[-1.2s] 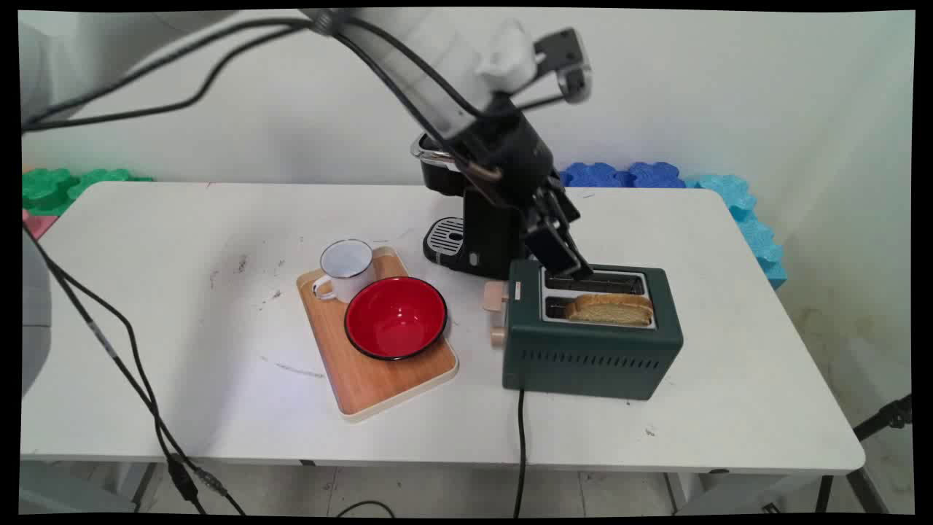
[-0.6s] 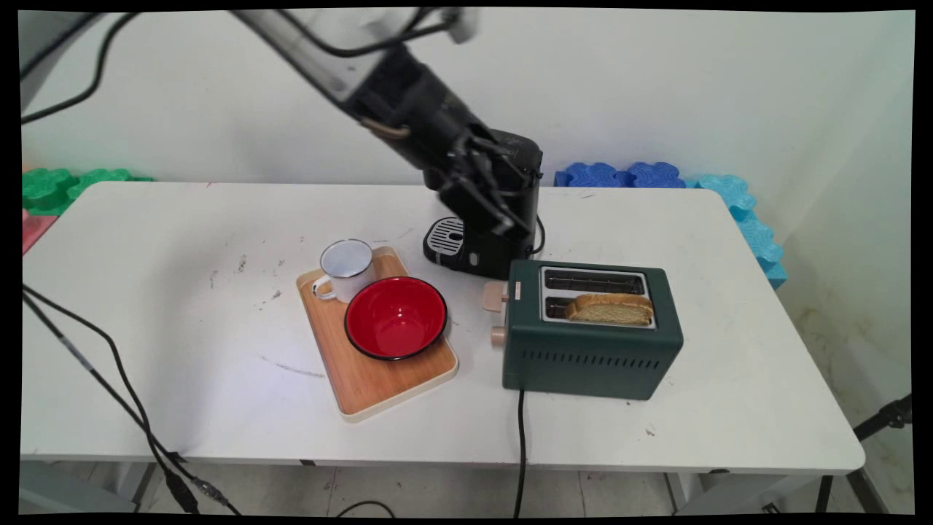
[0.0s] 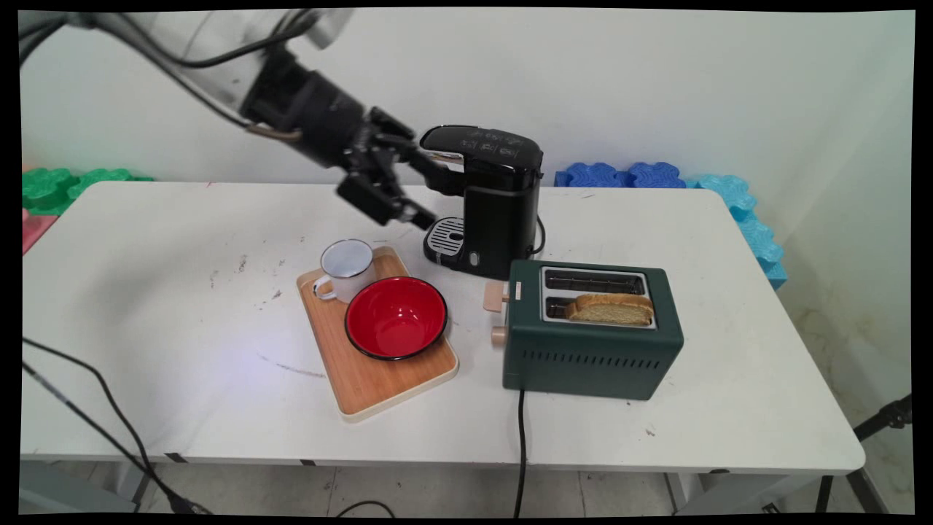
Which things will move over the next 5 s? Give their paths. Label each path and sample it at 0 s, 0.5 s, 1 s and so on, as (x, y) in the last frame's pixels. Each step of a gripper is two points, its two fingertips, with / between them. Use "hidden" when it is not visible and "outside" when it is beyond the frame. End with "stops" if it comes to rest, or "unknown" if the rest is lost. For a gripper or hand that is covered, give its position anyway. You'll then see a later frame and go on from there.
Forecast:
black robot gripper: (432, 223)/(445, 176) (403, 227)/(415, 179) (374, 230)/(385, 182) (347, 233)/(358, 185) (380, 236)/(387, 188) (431, 245)/(436, 214) (465, 252)/(467, 239) (477, 264)/(477, 256) (483, 276)/(484, 269) (487, 286)/(488, 278) (492, 295)/(493, 288)

